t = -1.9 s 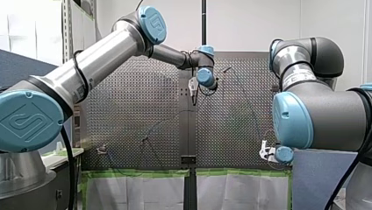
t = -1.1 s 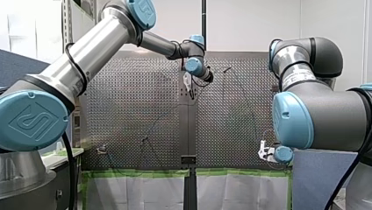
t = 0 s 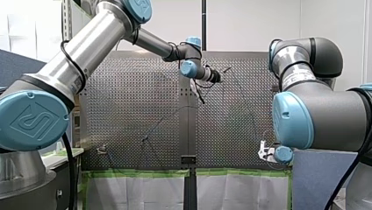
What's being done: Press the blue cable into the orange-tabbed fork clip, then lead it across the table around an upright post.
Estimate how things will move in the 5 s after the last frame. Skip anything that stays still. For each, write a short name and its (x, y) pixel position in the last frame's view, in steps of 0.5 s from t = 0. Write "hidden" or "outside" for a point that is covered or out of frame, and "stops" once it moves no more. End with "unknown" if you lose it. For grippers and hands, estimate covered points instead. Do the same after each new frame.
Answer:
robot's left gripper: (219, 78) (217, 81) (218, 70) (212, 56) (213, 51) (214, 52) (214, 59) (207, 60) (201, 60) (202, 58) (203, 57)

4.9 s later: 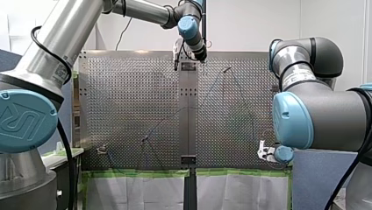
robot's left gripper: (203, 57) (204, 58) (204, 50) (202, 40) (203, 50) (202, 62) (200, 73) (197, 83) (193, 91) (186, 105) (172, 118)

